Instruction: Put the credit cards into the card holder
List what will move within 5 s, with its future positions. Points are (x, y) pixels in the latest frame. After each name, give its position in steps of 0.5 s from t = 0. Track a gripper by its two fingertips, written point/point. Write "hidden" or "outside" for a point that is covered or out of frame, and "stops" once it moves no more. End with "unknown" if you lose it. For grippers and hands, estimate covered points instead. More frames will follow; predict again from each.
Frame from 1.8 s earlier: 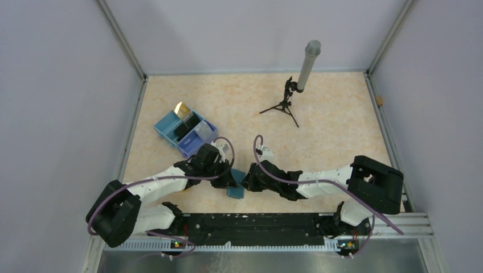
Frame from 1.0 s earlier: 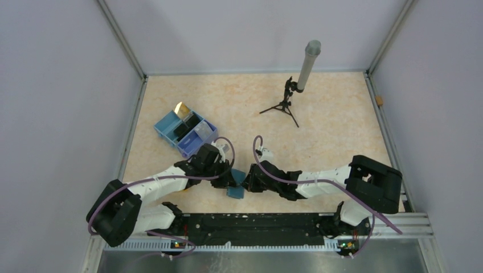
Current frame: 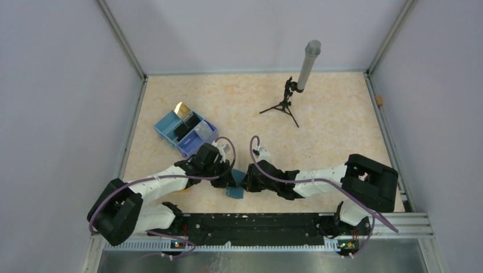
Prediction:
teal card holder: (236, 183) (236, 184) (235, 184) (234, 184) (233, 184) (233, 183) (231, 181) (227, 179) stops
robot's left gripper: (236, 187)/(237, 187) (236, 187)/(237, 187) (236, 188)/(237, 188) (236, 188)/(237, 188) (235, 188)/(236, 188) (234, 187)/(235, 187) (233, 194)/(241, 194) (220, 185)/(236, 185) (219, 183)/(225, 182) (221, 184)/(221, 184) (223, 185)/(223, 185)
robot's right gripper: (240, 184)/(240, 184) (239, 184)/(239, 184) (239, 184)/(239, 184) (238, 184)/(238, 184) (237, 183)/(237, 183) (235, 183)/(236, 183) (228, 175)/(228, 175) (227, 174)/(227, 174) (227, 174)/(227, 174) (230, 174)/(230, 174) (230, 178)/(230, 177)

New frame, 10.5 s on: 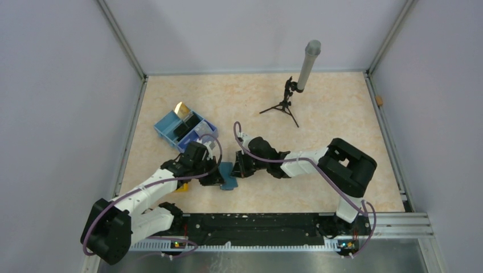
robot's right gripper: (230, 175)/(230, 175) (228, 175)/(228, 175) (228, 175)/(228, 175) (229, 170)/(236, 167) (231, 175)/(236, 174) (228, 173)/(234, 173) stops

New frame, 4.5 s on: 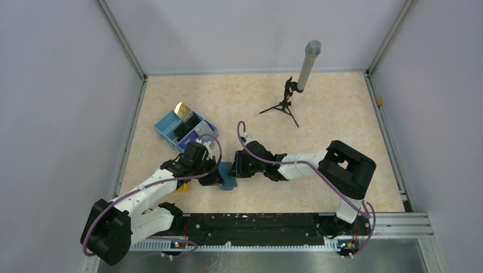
robot's left gripper: (224, 183)/(224, 183) (224, 183)/(224, 183) (224, 183)/(224, 183) (225, 183)/(225, 183) (225, 183)/(225, 183) (224, 184)/(224, 184) (223, 184)/(223, 184) (222, 184)/(222, 184) (223, 178)/(228, 177) (203, 164)/(221, 159) (162, 135)/(183, 126)
robot's right gripper: (228, 175)/(231, 174) (229, 175)/(231, 174) (230, 174)/(231, 174) (231, 174)/(231, 174) (230, 174)/(230, 174) (228, 174)/(228, 174) (226, 174)/(226, 174) (225, 173)/(225, 173) (234, 170)/(241, 168) (278, 152)/(294, 153) (308, 135)/(329, 138)

